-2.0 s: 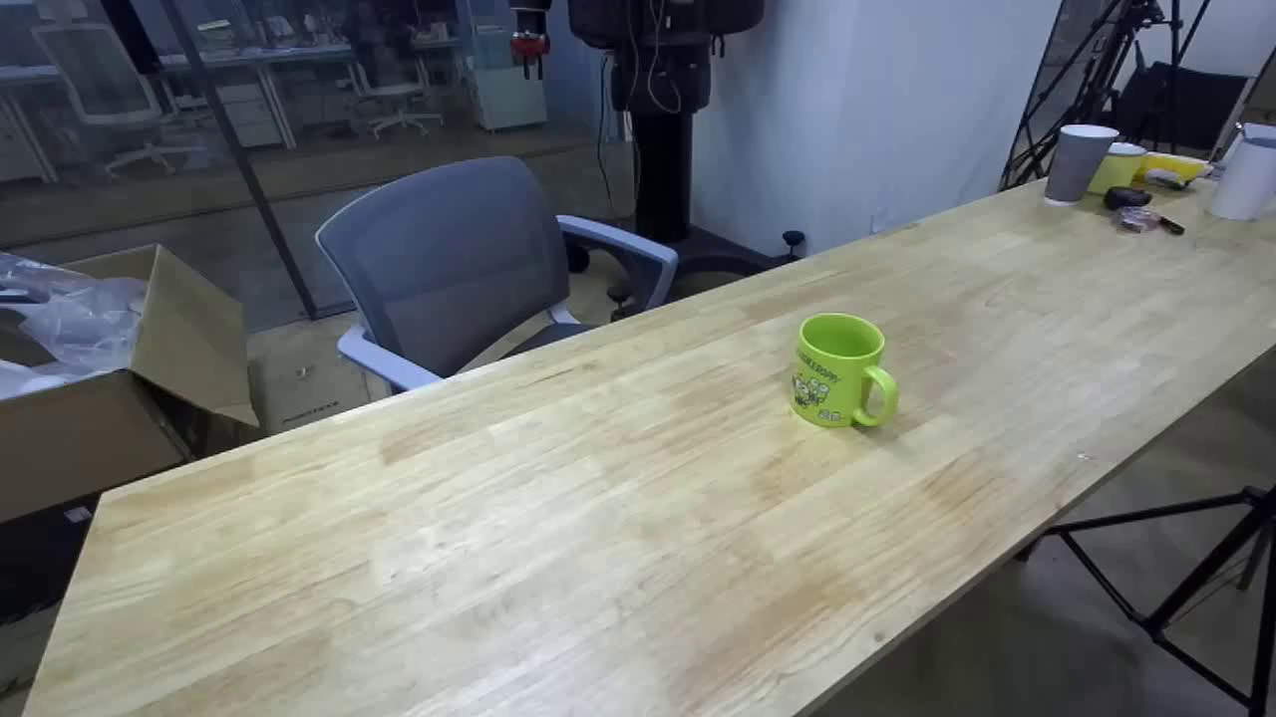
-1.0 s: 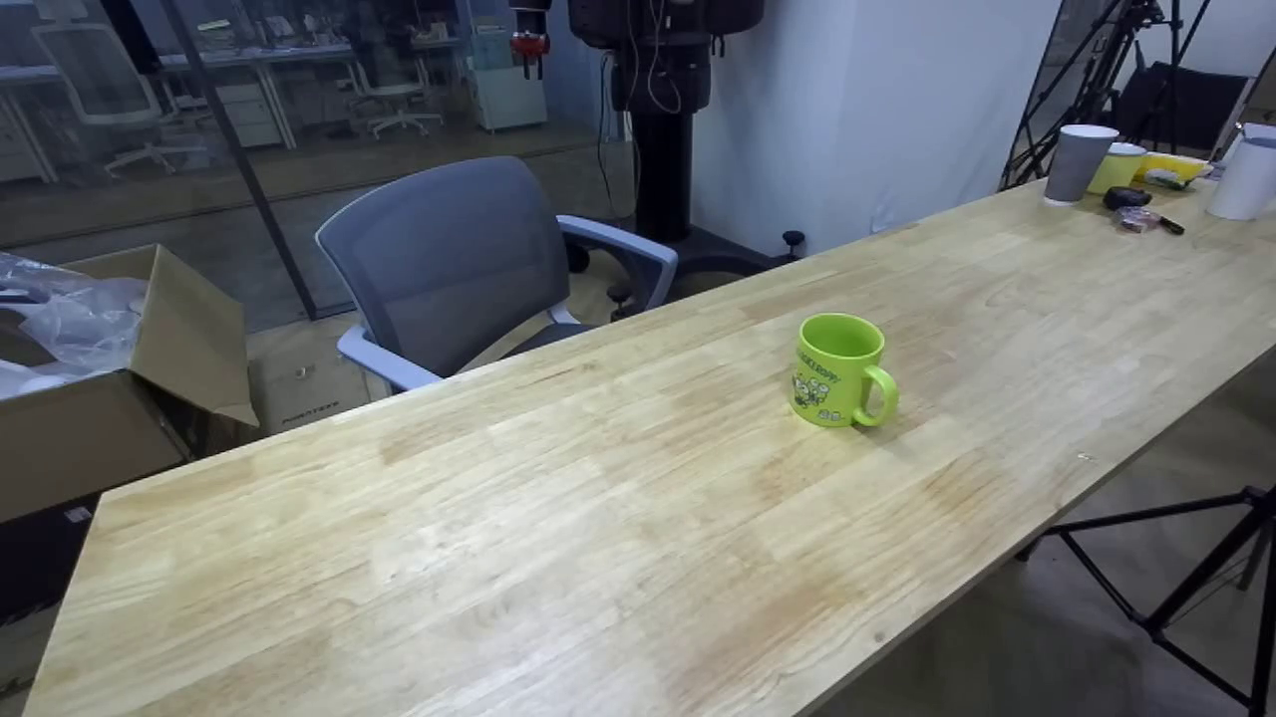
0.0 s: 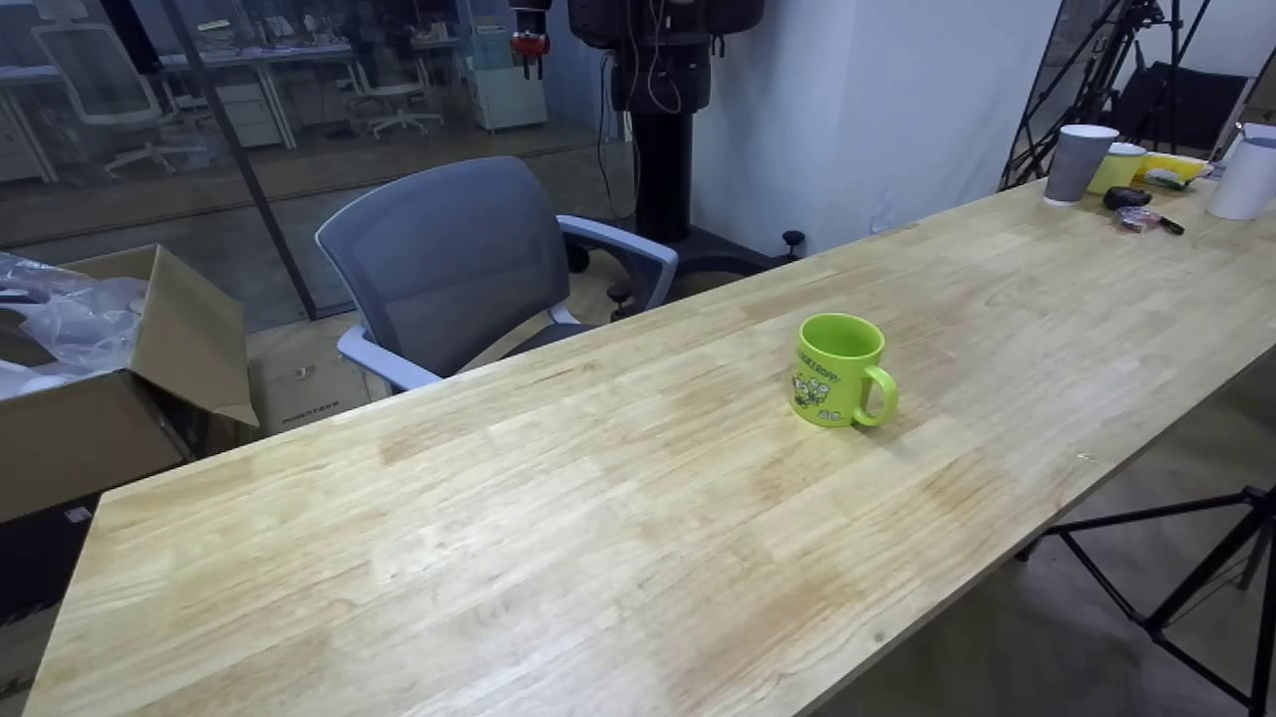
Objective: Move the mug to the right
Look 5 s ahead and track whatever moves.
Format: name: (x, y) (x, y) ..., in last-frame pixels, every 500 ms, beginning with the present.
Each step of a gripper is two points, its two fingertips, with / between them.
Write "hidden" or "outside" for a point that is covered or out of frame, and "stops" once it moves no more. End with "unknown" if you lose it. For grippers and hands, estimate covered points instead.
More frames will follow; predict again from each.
gripper: outside outside outside outside outside/(1271, 0) outside outside (1166, 94)/(1103, 108) (1037, 222)/(986, 247) (983, 291)/(940, 324) (964, 293)/(923, 325)

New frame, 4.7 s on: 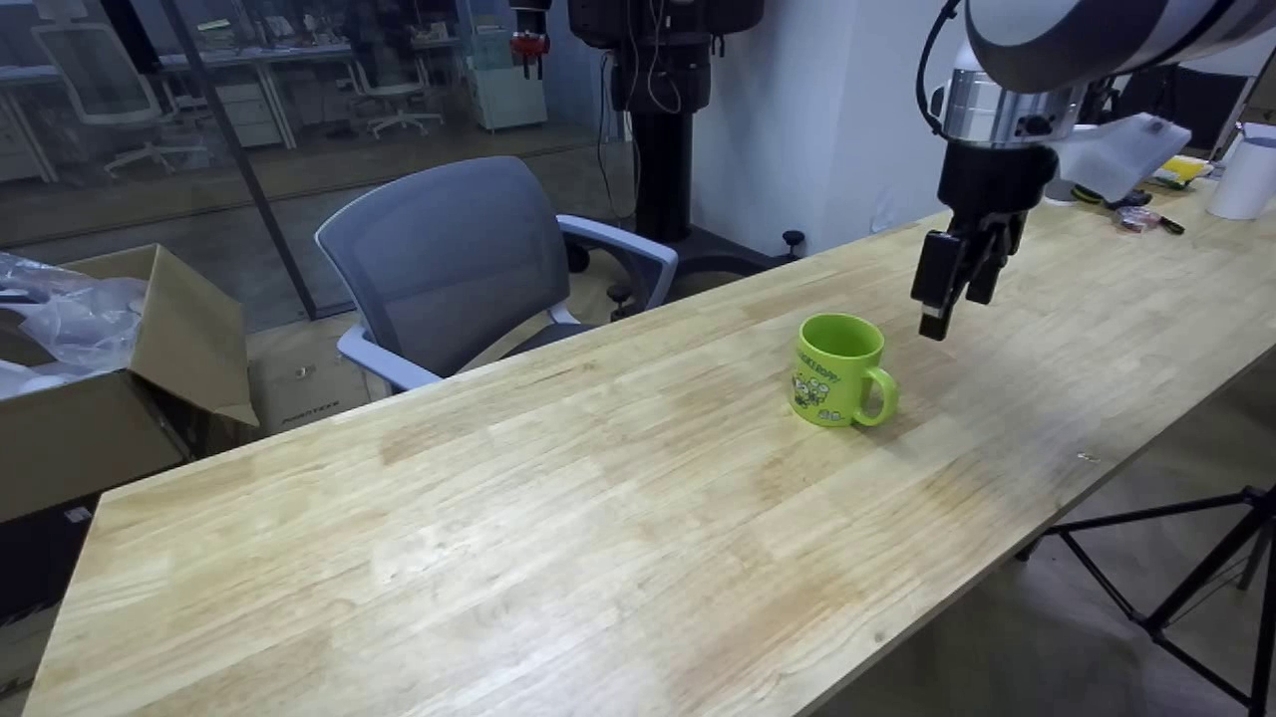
green cartoon mug: (841, 370) (841, 370) (841, 370) (841, 370) (841, 370) (848, 372) (863, 377) (879, 381) (884, 366) (886, 345) (893, 338)
gripper: (976, 301)/(934, 334) (954, 285)/(913, 317) (927, 284)/(886, 313) (914, 299)/(870, 327) (908, 314)/(862, 343) (911, 326)/(867, 355) (901, 347)/(879, 362) (902, 358)/(897, 362) (904, 344)/(899, 347) (902, 310)/(897, 314) (910, 309)/(905, 312)

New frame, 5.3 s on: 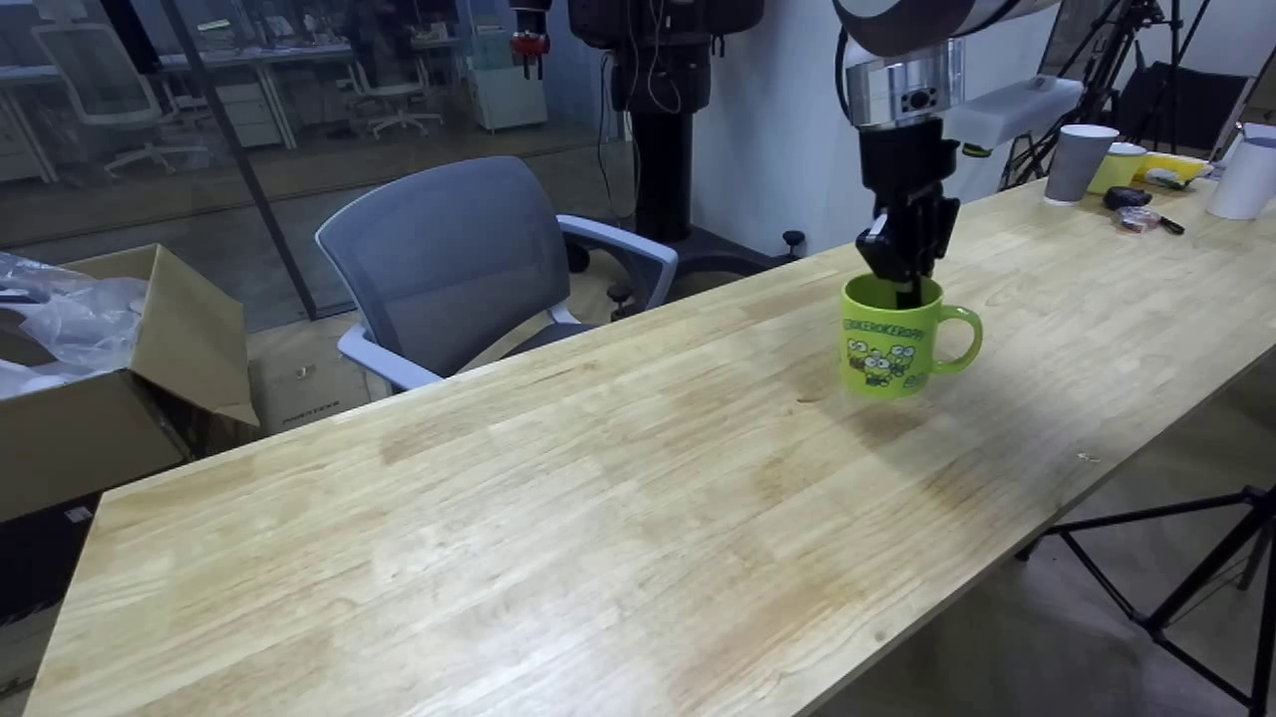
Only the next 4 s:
green cartoon mug: (897, 335) (1028, 273) (1014, 261) (997, 304) (993, 328) (998, 339) stops
gripper: (918, 308)/(913, 311) (1051, 248)/(1046, 251) (1032, 240)/(1027, 242) (1017, 287)/(1013, 290) (1015, 308)/(1010, 311) (1018, 320)/(1013, 323) (1027, 315)/(1011, 324) (1034, 285)/(992, 307) (1027, 174)/(974, 197)

